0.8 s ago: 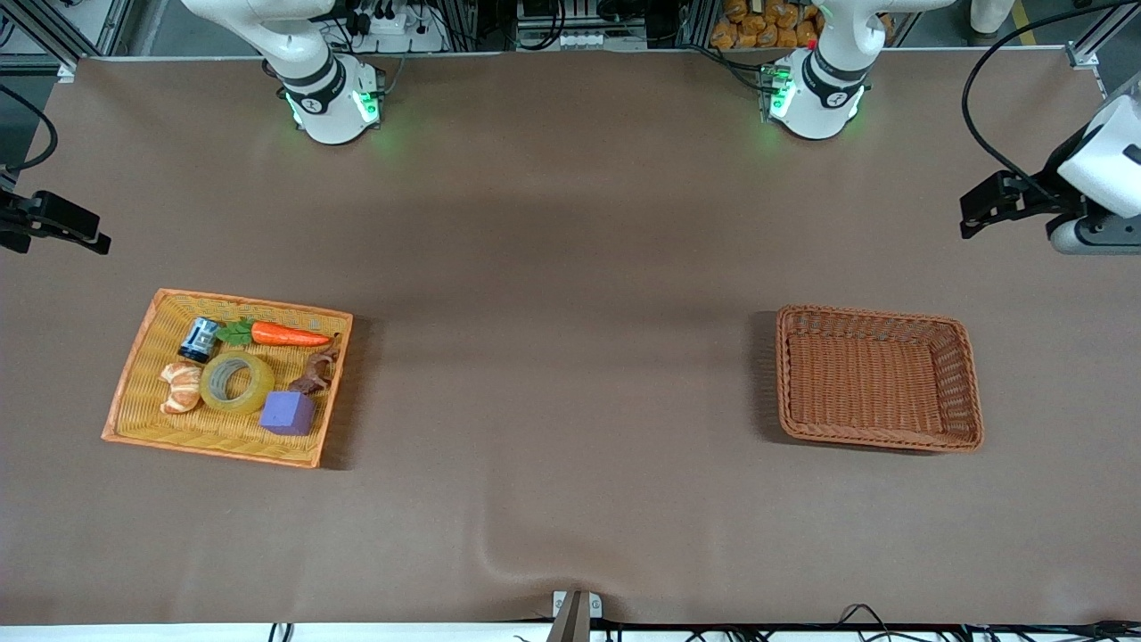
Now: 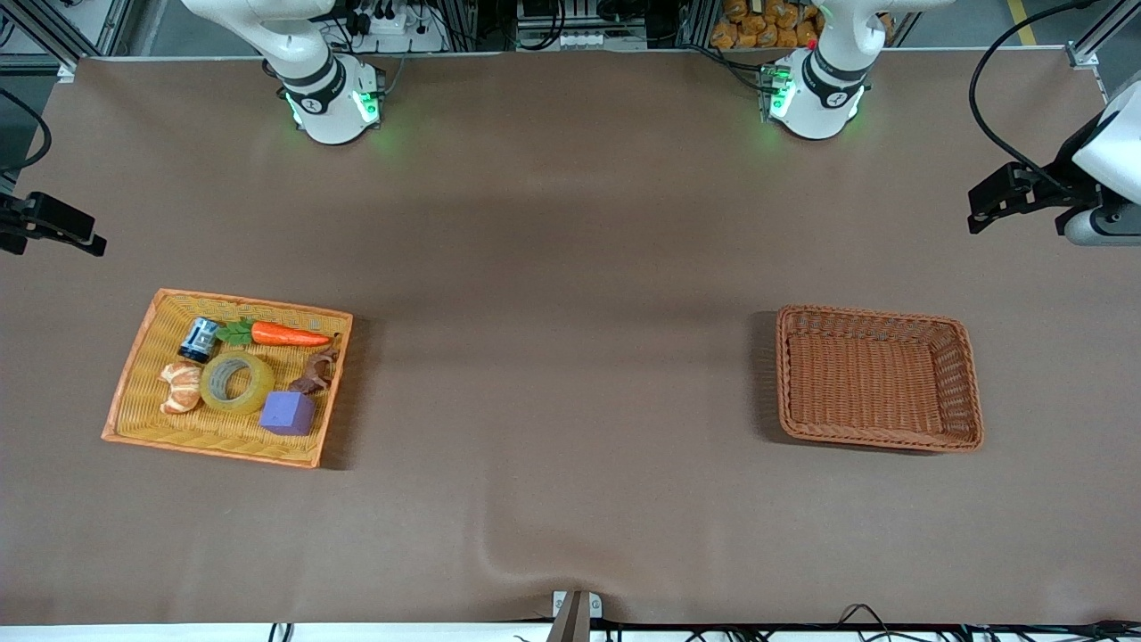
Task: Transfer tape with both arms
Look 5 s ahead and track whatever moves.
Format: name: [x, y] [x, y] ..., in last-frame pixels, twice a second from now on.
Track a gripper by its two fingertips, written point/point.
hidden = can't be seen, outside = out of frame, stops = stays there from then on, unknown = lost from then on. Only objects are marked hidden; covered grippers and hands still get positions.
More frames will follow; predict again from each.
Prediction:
yellow tape roll: [237, 382] [237, 382] [237, 382] [237, 382] [237, 382] [228, 381] [215, 381] [202, 380] [330, 361] [495, 338] [574, 325]
robot's left gripper: [969, 230]/[1048, 231] [958, 232]/[1035, 235] [950, 250]/[1025, 252] [946, 269]/[1020, 271] [935, 297]/[1007, 300] [934, 306]/[1006, 309] stops
robot's right gripper: [28, 248]/[101, 249] [50, 267]/[121, 267] [133, 348]/[194, 332] [203, 388]/[254, 371] [215, 381]/[263, 365] [234, 380]/[267, 369] [246, 378]/[257, 375] [211, 366]/[223, 362] [338, 349]/[351, 346] [510, 329]/[522, 329] [596, 323]/[606, 324]

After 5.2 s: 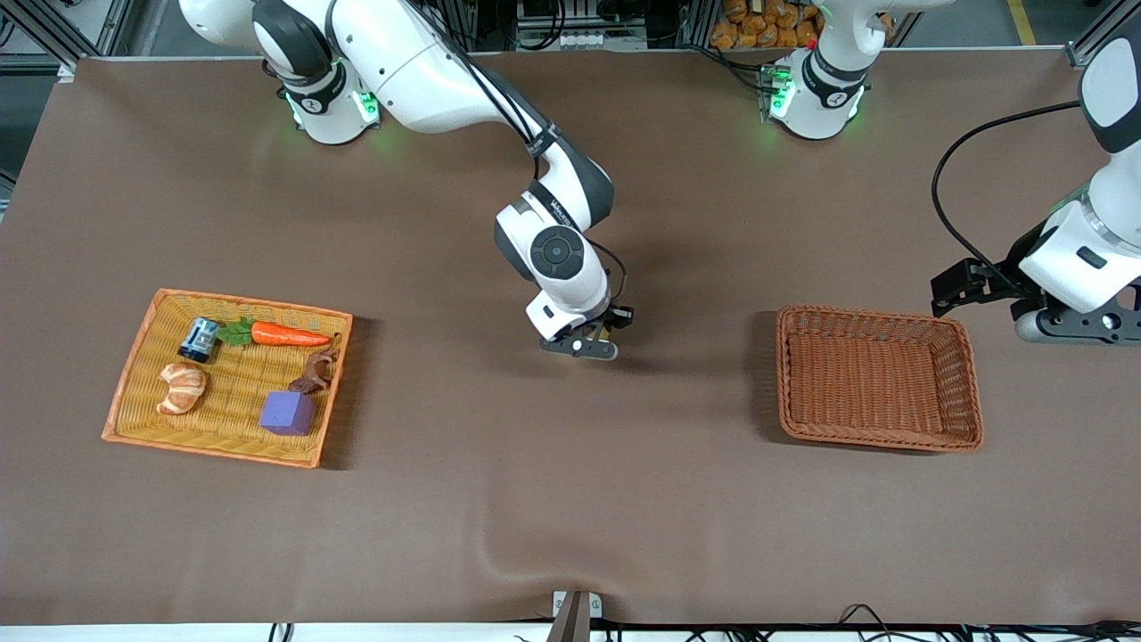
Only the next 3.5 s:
robot's left gripper: [933, 313]/[1005, 316] [940, 314]/[1014, 317] [959, 295]/[1036, 297] [962, 263]/[1039, 267] [958, 239]/[1034, 241] [965, 238]/[1040, 240] [970, 236]/[1046, 234] [968, 233]/[1044, 230]
robot's right gripper: [595, 325]/[607, 327] [544, 342]/[592, 350] [365, 352]/[421, 358] [187, 336]/[246, 327] [127, 287]/[193, 283] [109, 277]/[176, 277] [76, 274]/[143, 275] [72, 274]/[140, 274]

